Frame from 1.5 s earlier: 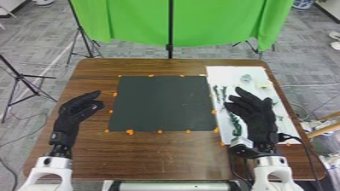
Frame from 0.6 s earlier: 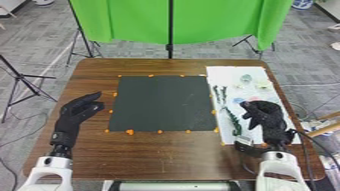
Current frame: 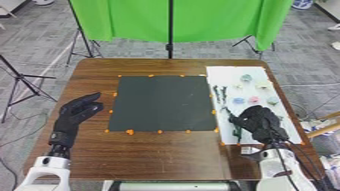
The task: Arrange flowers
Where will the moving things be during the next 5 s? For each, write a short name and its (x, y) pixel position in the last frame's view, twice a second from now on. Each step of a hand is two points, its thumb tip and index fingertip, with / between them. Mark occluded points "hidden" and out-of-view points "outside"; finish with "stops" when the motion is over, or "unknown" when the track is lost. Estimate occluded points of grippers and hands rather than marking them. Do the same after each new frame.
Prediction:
dark green leafy sprig: (234, 123) (234, 124) (233, 125) (233, 125) (233, 126) (218, 119) (192, 106) (162, 98) (138, 101) (134, 110) (131, 112)
left hand: (103, 107)/(100, 94) (103, 108)/(101, 95) (103, 108)/(101, 96) (104, 109)/(102, 97) (104, 109)/(102, 97) (94, 108)/(92, 96) (77, 105)/(74, 92) (72, 106)/(69, 93) (83, 110)/(81, 98) (91, 112)/(90, 99) (93, 112)/(92, 100)
right hand: (230, 119)/(237, 117) (230, 122)/(236, 118) (230, 124)/(236, 119) (230, 126)/(235, 120) (230, 128)/(235, 121) (215, 119)/(219, 113) (189, 104)/(193, 98) (158, 95)/(162, 89) (134, 98)/(138, 92) (131, 107)/(135, 101) (127, 108)/(133, 100)

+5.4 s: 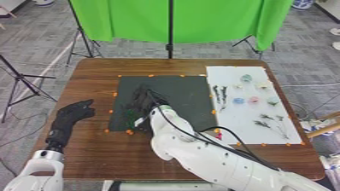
olive green three-branched sprig: (272, 125) (272, 125) (272, 125) (272, 125) (272, 125) (270, 121) (241, 92) (181, 95) (165, 103) (158, 106) (155, 109)
left hand: (95, 112)/(93, 101) (85, 112)/(83, 100) (82, 115)/(80, 103) (83, 114)/(81, 103) (83, 114)/(81, 102) (83, 114)/(82, 102) (83, 116)/(82, 104) (85, 116)/(83, 104) (86, 117)/(85, 105) stops
right hand: (125, 107)/(134, 97) (129, 91)/(138, 79) (233, 47)/(245, 38) (255, 88)/(268, 80) (266, 120)/(279, 112) (270, 120)/(277, 114) (239, 90)/(245, 85) (181, 94)/(187, 89) (163, 101)/(169, 96) (156, 104)/(162, 99) (154, 107)/(160, 101)

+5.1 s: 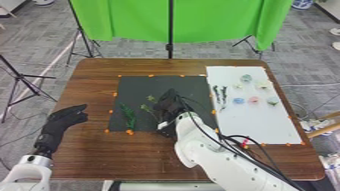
olive green three-branched sprig: (155, 109) (155, 109) (157, 114) stops
right hand: (154, 107)/(160, 102) (153, 108)/(159, 103) (153, 109)/(160, 103) (152, 108)/(161, 101) (159, 100)/(168, 93) (182, 83)/(192, 76) (207, 86)/(220, 76) (213, 95)/(224, 86) (211, 97)/(223, 89) (213, 98)/(219, 93) (212, 95)/(216, 91)

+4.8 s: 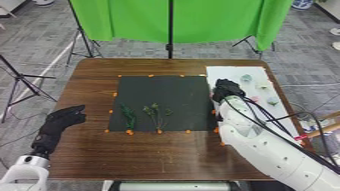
dark green forked sprig: (219, 97) (215, 91) (209, 89) (196, 102) (189, 109) (187, 112) (184, 115) (181, 116) (180, 116) stops
right hand: (213, 98)/(217, 93) (209, 92)/(214, 87) (204, 90)/(209, 85) (192, 102)/(197, 97) (185, 109)/(191, 104) (184, 111)/(190, 106) (183, 112)/(190, 107) (176, 112)/(182, 106) (167, 111)/(171, 105) (168, 111)/(175, 107) (172, 110)/(180, 106)

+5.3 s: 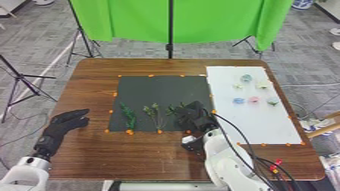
light blue flower: (239, 101) (239, 101) (239, 101) (239, 101) hidden (239, 101) hidden hidden hidden (145, 80) (134, 92)
left hand: (89, 122)/(89, 110) (89, 122)/(89, 111) (89, 122)/(89, 111) (89, 123)/(89, 111) (89, 123)/(90, 111) (89, 123)/(90, 110) (89, 123)/(88, 107) (89, 125)/(87, 105) (83, 123)/(82, 105) (70, 123)/(65, 107) (74, 120)/(70, 105)
right hand: (175, 111)/(181, 108) (176, 111)/(180, 106) (177, 110)/(180, 103) (181, 110)/(182, 102) (207, 92)/(205, 81) (230, 87)/(240, 81) (231, 97)/(240, 91) (235, 104)/(240, 97) (224, 99)/(228, 93) (157, 83)/(161, 77) (133, 91)/(135, 85)

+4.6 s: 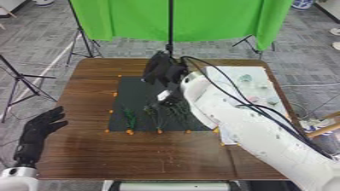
light blue flower: (145, 80) (132, 95) (118, 110) hidden hidden (120, 118) stops
left hand: (67, 123)/(62, 107) (76, 119)/(71, 104) (84, 116)/(81, 101) (88, 115)/(86, 100) (90, 115)/(88, 100) (89, 116)/(87, 102) (86, 118)/(83, 103) (83, 120)/(80, 105) (83, 121)/(80, 107) (83, 124)/(81, 109) (83, 125)/(81, 110)
right hand: (143, 80)/(147, 74) (130, 94)/(133, 88) (117, 109)/(118, 101) (113, 116)/(113, 107) (115, 117)/(115, 108) (118, 114)/(118, 105) (138, 89)/(142, 77) (159, 64)/(165, 50) (228, 77)/(238, 68) (244, 97)/(253, 89) (250, 102)/(254, 96)

